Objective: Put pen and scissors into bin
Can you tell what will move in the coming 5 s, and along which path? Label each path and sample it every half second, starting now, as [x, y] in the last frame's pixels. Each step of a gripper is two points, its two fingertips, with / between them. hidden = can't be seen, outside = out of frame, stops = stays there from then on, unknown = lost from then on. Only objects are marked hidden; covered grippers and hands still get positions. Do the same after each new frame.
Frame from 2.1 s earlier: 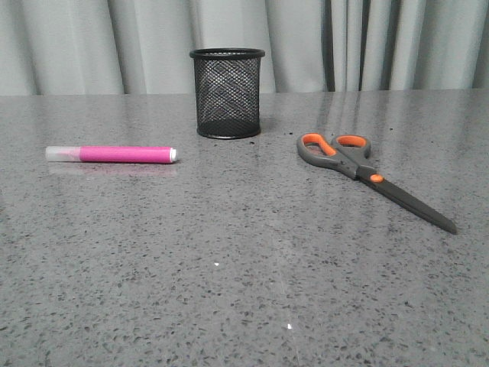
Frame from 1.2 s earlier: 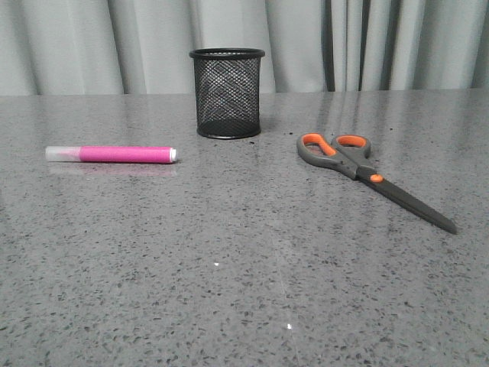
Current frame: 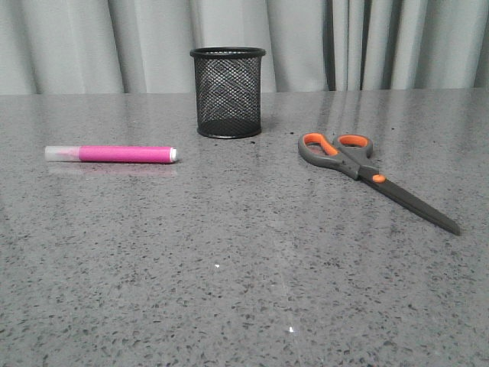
pink pen: [112, 154] [112, 154] [112, 154] [112, 154] [112, 154] [112, 154] [118, 119] hidden hidden [233, 73] [231, 77]
robot's left gripper: outside outside outside [10, 30]/[32, 33] [119, 121]/[119, 142] [126, 146]/[124, 163] [136, 114]/[137, 117] outside [240, 27]/[246, 26] [228, 14]/[257, 9] outside

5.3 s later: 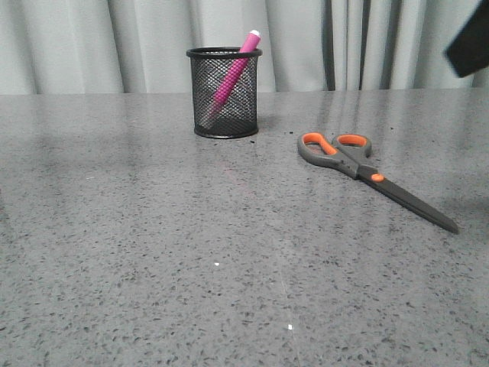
grey and orange scissors: [367, 173] [367, 173] [367, 173] [367, 173] [372, 153] [384, 8] [277, 5] [225, 6] [219, 38] [219, 51] [217, 53]
robot's right gripper: [465, 68]/outside [361, 112]/[404, 110] [343, 178]/[381, 166] [334, 178]/[367, 168] [339, 171]/[355, 166] outside outside outside [204, 24]/[220, 23] [204, 38]/[221, 36] [200, 38]/[225, 36]

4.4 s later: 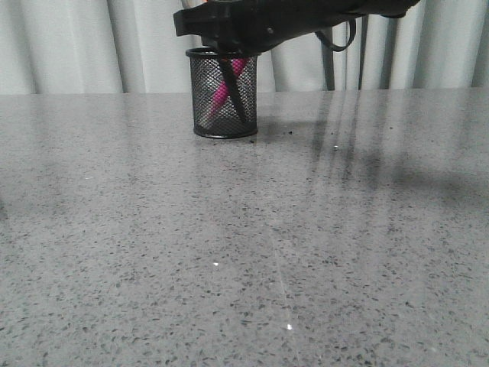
grey and orange scissors: [219, 50] [219, 51] [209, 58] stops
robot's right gripper: [204, 37]/[221, 36] [201, 38]/[223, 36] outside outside outside stops

